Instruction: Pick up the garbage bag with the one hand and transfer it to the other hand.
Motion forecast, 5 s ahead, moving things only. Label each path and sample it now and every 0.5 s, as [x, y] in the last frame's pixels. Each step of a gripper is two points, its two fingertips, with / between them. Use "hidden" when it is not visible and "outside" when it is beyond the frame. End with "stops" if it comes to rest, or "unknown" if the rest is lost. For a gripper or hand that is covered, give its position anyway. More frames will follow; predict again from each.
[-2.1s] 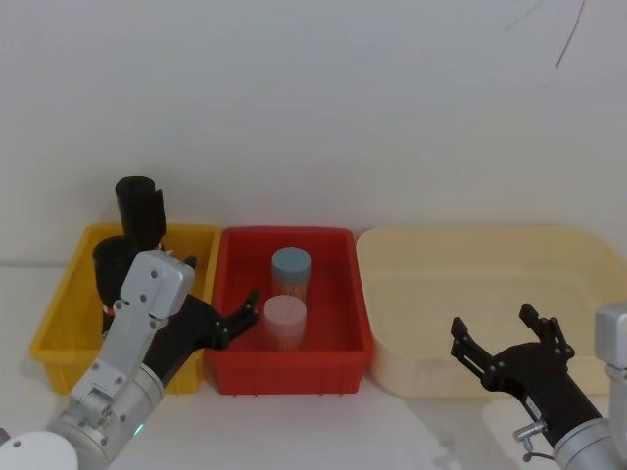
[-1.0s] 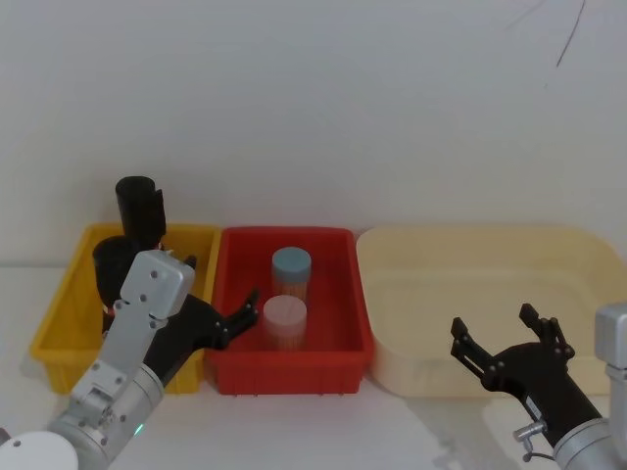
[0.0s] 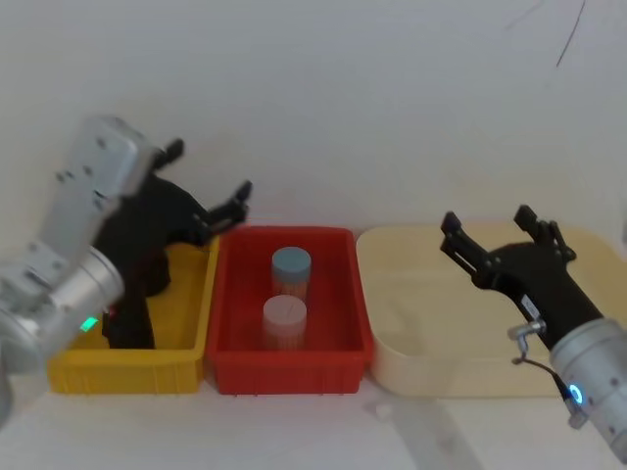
robot's left gripper: [185, 141]/[251, 186] [59, 127]/[132, 170] [28, 178]/[96, 212] [66, 214]/[127, 243] [88, 232]/[144, 261] [109, 241]/[162, 270] [117, 244]/[168, 273] [120, 245]/[170, 274] stops
robot's right gripper: [448, 216]/[519, 207] [395, 207]/[465, 195] [360, 224]/[427, 208] [341, 233]/[406, 214] [330, 239]/[392, 221] [316, 250]/[377, 230] [284, 276]/[341, 254] [268, 294]/[323, 270] [259, 309]/[312, 282] [256, 318]/[307, 288] [255, 319]/[303, 291]

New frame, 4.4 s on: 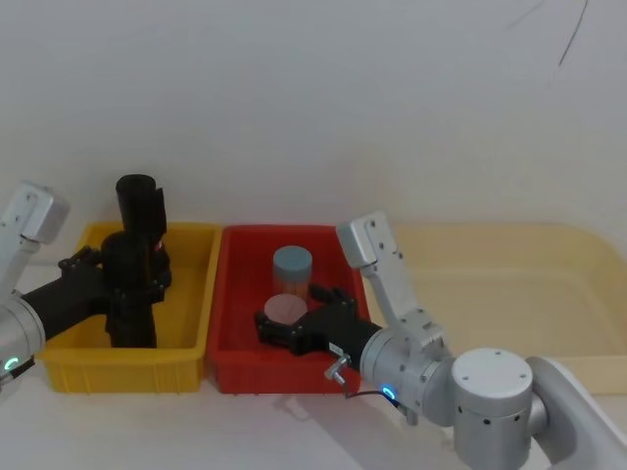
black garbage bag roll: [128, 291] [128, 291] [127, 291] [125, 290] [129, 264] [141, 202] [177, 145] [264, 120] [357, 123] [388, 127] [403, 131]
toothpick jar with pink lid: [285, 323] [285, 323] [285, 323] [286, 322] [301, 293] [337, 226] [397, 165] [497, 157] [538, 205] [535, 237] [526, 263]
robot's left gripper: [120, 245]/[170, 274] [122, 246]/[170, 274] [132, 251]/[160, 267] [135, 254]/[155, 265] [128, 240]/[147, 250] [128, 159]/[148, 172] [184, 91]/[204, 105] [273, 66]/[290, 79] [373, 71]/[388, 83] [424, 81]/[437, 93] [436, 84]/[449, 97]
robot's right gripper: [256, 316]/[308, 287] [254, 320]/[305, 290] [261, 315]/[294, 295] [261, 315]/[294, 295] [263, 296]/[297, 277] [291, 216]/[329, 198] [373, 143]/[416, 127] [475, 128]/[523, 115] [521, 184]/[567, 173] [501, 232]/[562, 217] [491, 226]/[557, 207]

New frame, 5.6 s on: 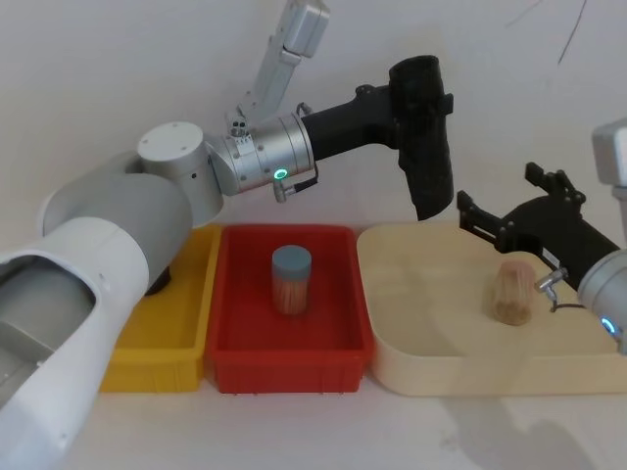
black garbage bag roll: [422, 136] [422, 136] [422, 136] [422, 136] [419, 137] [416, 137] [438, 135] [475, 134] [512, 133] [562, 220] [580, 276]
toothpick jar with pink lid: [514, 293] [513, 293] [513, 293] [513, 293] [513, 293] [513, 293] [514, 293] [514, 293] [514, 293] [503, 290] [499, 290]
robot's left gripper: [440, 85]/[453, 98] [440, 86]/[453, 98] [441, 86]/[454, 98] [441, 86]/[454, 98] [441, 86]/[454, 98] [440, 86]/[454, 98] [440, 84]/[457, 100] [432, 77]/[465, 108] stops
robot's right gripper: [460, 196]/[525, 167] [431, 194]/[493, 163] [408, 186]/[468, 155] [387, 175]/[446, 143] [378, 164]/[427, 138] [381, 158]/[416, 138] [379, 158]/[414, 138] [399, 154]/[435, 136] [467, 143]/[505, 129] [526, 141]/[580, 128] [541, 143]/[608, 130]

